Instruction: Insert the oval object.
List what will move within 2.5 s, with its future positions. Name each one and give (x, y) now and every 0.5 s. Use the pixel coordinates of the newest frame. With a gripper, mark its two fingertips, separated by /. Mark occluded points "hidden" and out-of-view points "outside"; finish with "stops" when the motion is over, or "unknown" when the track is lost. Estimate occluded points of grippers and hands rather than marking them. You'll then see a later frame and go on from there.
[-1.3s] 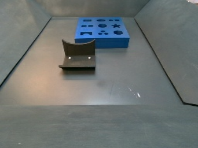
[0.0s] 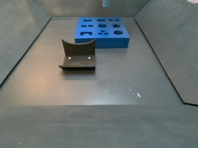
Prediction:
light blue oval peg: (106, 2) (105, 3) (106, 7) (105, 9) (102, 9) (101, 10)
robot gripper: outside outside outside (104, 8)/(106, 6) (100, 8)/(103, 7) (99, 9)/(102, 7)

